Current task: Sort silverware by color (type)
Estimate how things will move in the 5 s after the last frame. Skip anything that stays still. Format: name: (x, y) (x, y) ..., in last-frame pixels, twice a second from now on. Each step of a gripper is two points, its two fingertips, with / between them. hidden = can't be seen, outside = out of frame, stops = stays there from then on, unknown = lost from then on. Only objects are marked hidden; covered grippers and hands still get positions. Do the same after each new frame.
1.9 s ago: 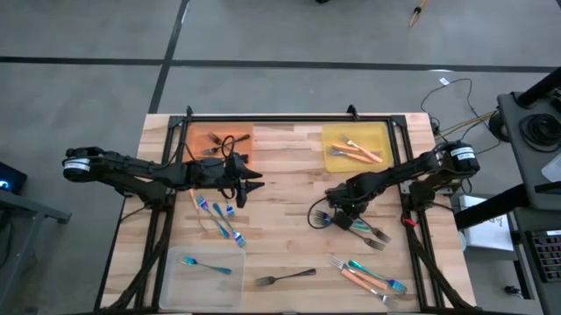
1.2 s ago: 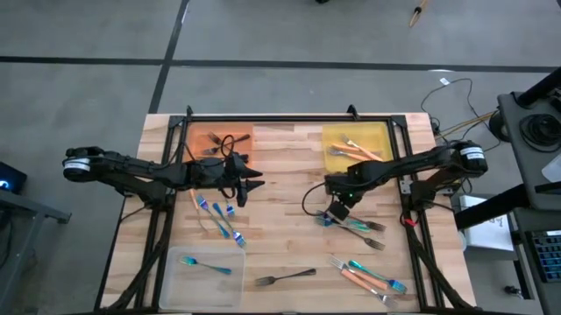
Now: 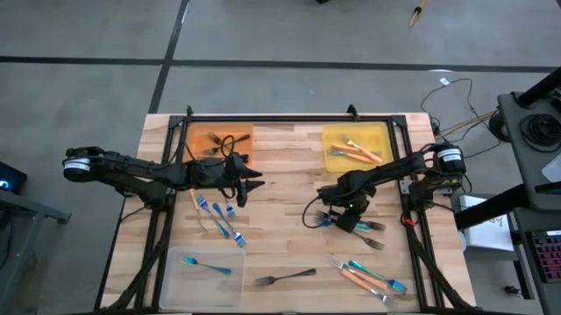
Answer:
black fork: (358, 220) (358, 220) (357, 219) (357, 216) (357, 214) (355, 209) (355, 209) (355, 209) (355, 209) (346, 203) (318, 185)
robot's right gripper: (357, 220)/(359, 215) (356, 218)/(358, 215) (357, 220)/(359, 216) (359, 219)/(361, 215) (353, 212)/(355, 210) (341, 207)/(342, 205) (344, 209)/(345, 207) (352, 212)/(354, 208) (359, 214)/(362, 210) (356, 210)/(356, 210) (322, 188)/(322, 188)

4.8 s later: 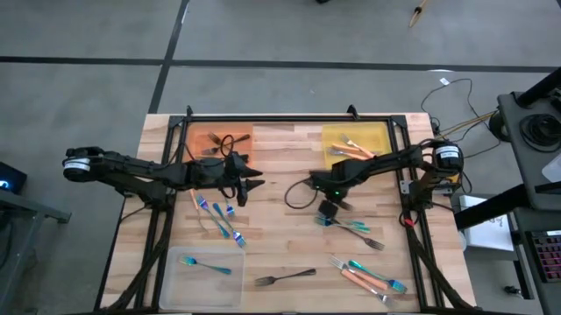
black fork: (331, 196) (298, 169) (285, 159) (276, 154) (274, 153) (274, 153) (274, 152) (267, 152) (257, 151) (247, 151) hidden
robot's left gripper: (263, 174)/(265, 181) (253, 153)/(258, 158) (252, 147)/(256, 153) (253, 148)/(257, 155) (256, 135)/(265, 145) (258, 131)/(265, 139) (263, 135)/(263, 135) (253, 125)/(253, 125) (236, 126)/(236, 126) (229, 137)/(229, 137) (228, 133)/(231, 136)
robot's right gripper: (331, 198)/(331, 198) (300, 173)/(300, 173) (280, 148)/(280, 148) (272, 150)/(272, 150) (271, 151)/(271, 150) (271, 150)/(271, 150) (271, 149)/(272, 149) (273, 151)/(276, 143) (286, 149)/(290, 141) (298, 153)/(302, 145) (318, 164)/(323, 156)

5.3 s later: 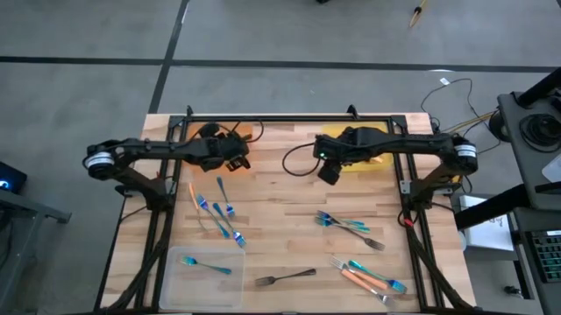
black fork: (229, 138) (221, 151) (223, 155) stops
iridescent fork: (340, 220) (340, 220) (340, 220) (340, 220) (340, 220) (339, 214) (330, 198) (307, 177) (283, 173) (266, 172) (265, 172)
robot's left gripper: (226, 138)/(229, 142) (240, 143)/(243, 146) (265, 180)/(265, 184) (266, 189)/(265, 193) (265, 193)/(265, 198) (265, 193)/(264, 198) (253, 192)/(252, 197) (236, 171)/(238, 174) (241, 168)/(244, 175) (243, 161)/(249, 170) (246, 164)/(248, 166)
robot's right gripper: (331, 162)/(336, 154) (344, 164)/(350, 157) (347, 211)/(352, 203) (344, 224)/(347, 216) (339, 221)/(342, 213) (338, 213)/(339, 211) (331, 195)/(331, 195) (303, 169)/(303, 169) (269, 168)/(269, 167) (255, 166)/(255, 166) (255, 165)/(255, 165)

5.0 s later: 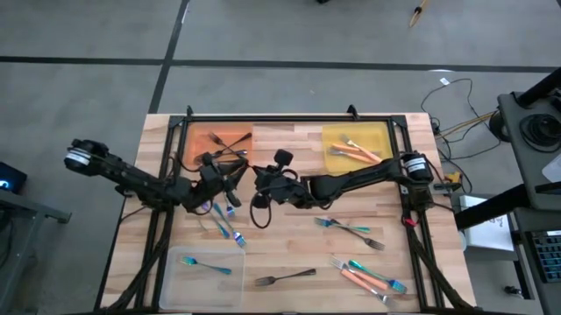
iridescent fork: (265, 172) (265, 173) (252, 203) (240, 232) hidden hidden hidden hidden hidden hidden hidden
robot's left gripper: (246, 164)/(248, 166) (246, 164)/(246, 164) (234, 164)/(234, 164) (244, 230)/(244, 230) (227, 254)/(227, 254) (197, 254)/(197, 254) (196, 270)/(198, 273) (204, 270)/(206, 274) (241, 247)/(244, 252) (245, 247)/(248, 252) (246, 246)/(249, 251)
robot's right gripper: (255, 165)/(255, 165) (256, 168)/(257, 164) (284, 191)/(287, 182) (306, 205)/(307, 196) (314, 203)/(315, 195) (323, 203)/(324, 194) (330, 206)/(330, 198) (336, 204)/(337, 195) (346, 223)/(348, 215) (339, 225)/(340, 218) (333, 226)/(333, 219)

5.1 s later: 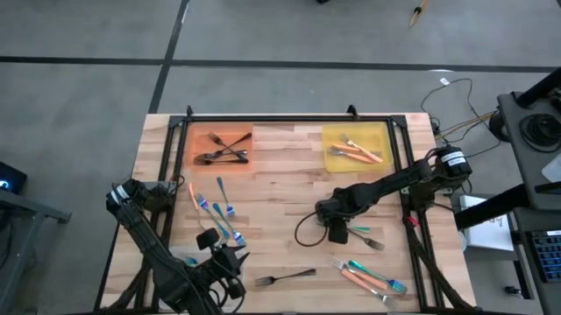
iridescent fork: (342, 226) (340, 224) (337, 224) (319, 216) (316, 213) (309, 211) (304, 202) stops
black fork: (359, 234) (357, 234) (334, 253) (337, 247) stops
robot's left gripper: (246, 246)/(249, 251) (247, 245)/(250, 250) (250, 240)/(253, 245) (259, 232)/(262, 237) (263, 226)/(267, 231) (266, 231)/(269, 235) (273, 229)/(277, 232) (277, 214)/(282, 217) (275, 205)/(286, 213) (277, 197)/(288, 204) (282, 200)/(283, 200)
robot's right gripper: (332, 225)/(333, 218) (330, 223)/(331, 217) (327, 223)/(327, 222) (309, 212)/(309, 212) (308, 211)/(308, 211) (300, 208)/(300, 208) (295, 198)/(295, 198) (295, 200)/(295, 200) (293, 205)/(293, 205) stops

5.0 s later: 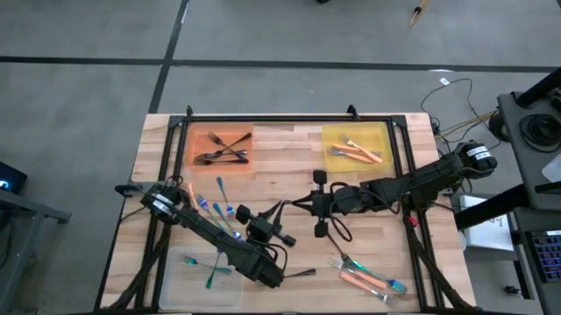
iridescent fork: (216, 263) (216, 263) (216, 263) hidden hidden (216, 263) (216, 263) (223, 281) (228, 268) (228, 262) (227, 260)
iridescent fork: (305, 206) (305, 204) (292, 225) (261, 253) (228, 268) (200, 266) (206, 272) hidden hidden hidden hidden
clear plastic tray: (202, 277) (202, 277) (202, 277) (202, 277) (202, 277) (202, 277) (202, 277) (202, 285) (205, 275) (205, 269) (205, 266)
iridescent fork: (206, 265) (206, 265) (206, 265) hidden hidden (206, 265) (206, 265) hidden hidden hidden (216, 256)
robot's left gripper: (282, 200)/(283, 200) (284, 198)/(284, 198) (282, 197)/(282, 197) (267, 228)/(267, 228) (230, 250)/(230, 250) (186, 249)/(186, 249) (200, 258)/(200, 258) (200, 268)/(200, 268) (198, 259)/(198, 260) (192, 256)/(195, 259) (192, 252)/(198, 260)
robot's right gripper: (293, 205)/(293, 205) (294, 205)/(294, 204) (314, 205)/(315, 196) (324, 206)/(325, 198) (323, 207)/(324, 200) (323, 207)/(324, 200) (323, 207)/(324, 200) (323, 207)/(324, 200) (322, 202)/(323, 194) stops

